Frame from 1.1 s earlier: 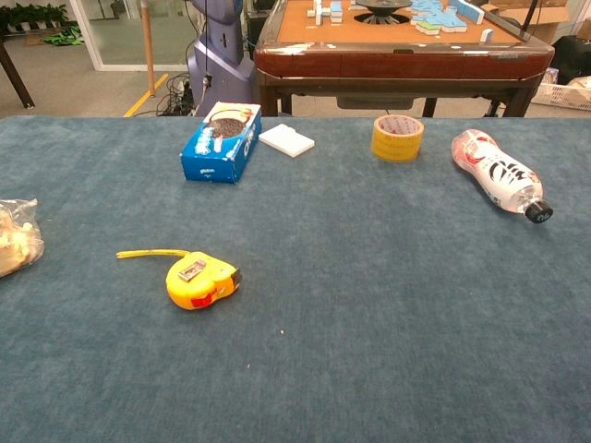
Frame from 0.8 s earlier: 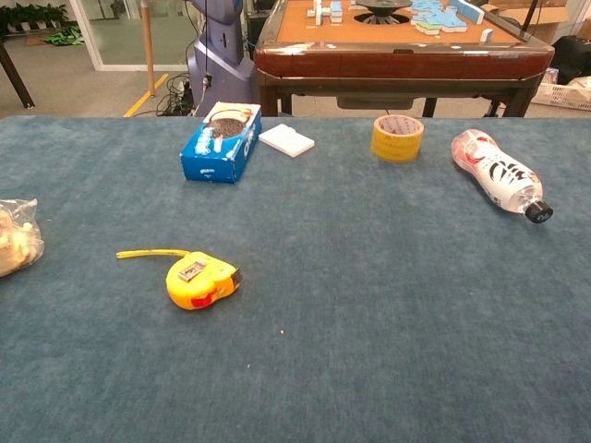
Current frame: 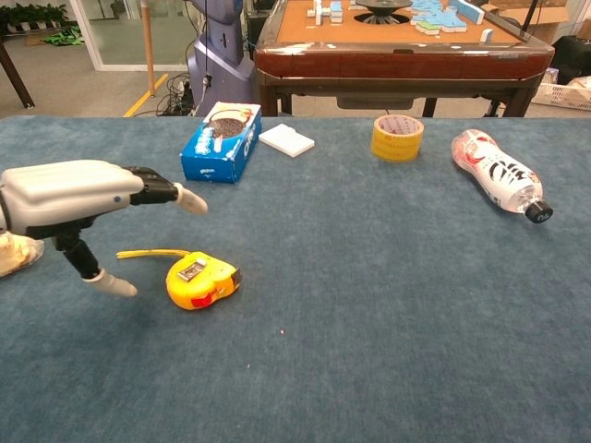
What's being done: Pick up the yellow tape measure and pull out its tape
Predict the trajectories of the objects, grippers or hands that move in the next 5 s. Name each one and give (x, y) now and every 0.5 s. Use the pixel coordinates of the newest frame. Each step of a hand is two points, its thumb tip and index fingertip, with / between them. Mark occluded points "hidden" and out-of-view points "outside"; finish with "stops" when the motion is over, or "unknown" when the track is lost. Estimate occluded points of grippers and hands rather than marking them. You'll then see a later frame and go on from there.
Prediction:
yellow tape measure: (201, 280) (201, 280) (201, 280) (199, 282) (193, 244) (217, 180) (246, 146) (253, 146) (250, 147) (247, 149) (243, 153)
left robot hand: (135, 293)/(205, 210) (167, 304)/(228, 242) (169, 308)/(224, 256) (172, 309)/(212, 264) (172, 274)/(201, 221) (197, 219)/(221, 153) (226, 190)/(250, 117) (234, 189)/(258, 115) (231, 189)/(256, 116) (228, 189)/(253, 118) (223, 193)/(248, 122)
right robot hand: outside outside outside outside outside (485, 119)/(469, 80) (353, 135)/(343, 100) (302, 136)/(299, 103) (285, 143)/(287, 109) (282, 145)/(290, 117) (292, 141)/(312, 119)

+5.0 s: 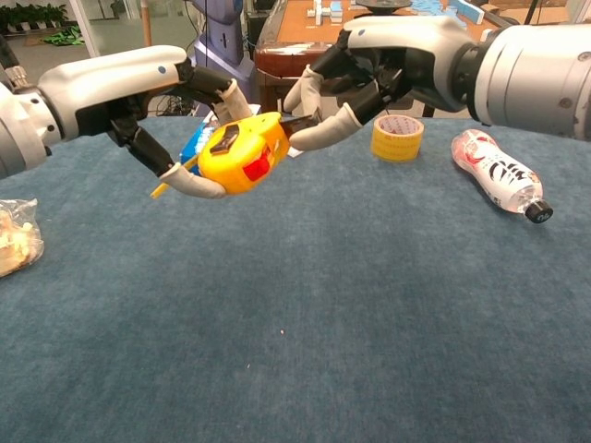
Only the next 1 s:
yellow tape measure: (243, 153) (242, 153) (211, 158)
left robot hand: (223, 193)/(248, 122) (223, 193)/(248, 122) (189, 196)/(212, 130)
right robot hand: (292, 141)/(312, 119) (294, 122)/(312, 113) (329, 103)/(349, 94)

